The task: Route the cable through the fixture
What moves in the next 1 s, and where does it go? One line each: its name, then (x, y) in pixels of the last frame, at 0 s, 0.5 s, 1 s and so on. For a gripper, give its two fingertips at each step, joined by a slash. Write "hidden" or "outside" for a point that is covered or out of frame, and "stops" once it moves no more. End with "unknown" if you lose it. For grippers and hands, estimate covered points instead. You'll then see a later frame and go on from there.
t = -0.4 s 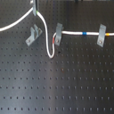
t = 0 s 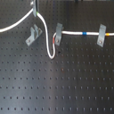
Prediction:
white cable: (48, 39) (45, 41) (47, 40)
robot gripper: (35, 16)/(37, 14) (32, 20)/(34, 17) (30, 23)/(32, 20)

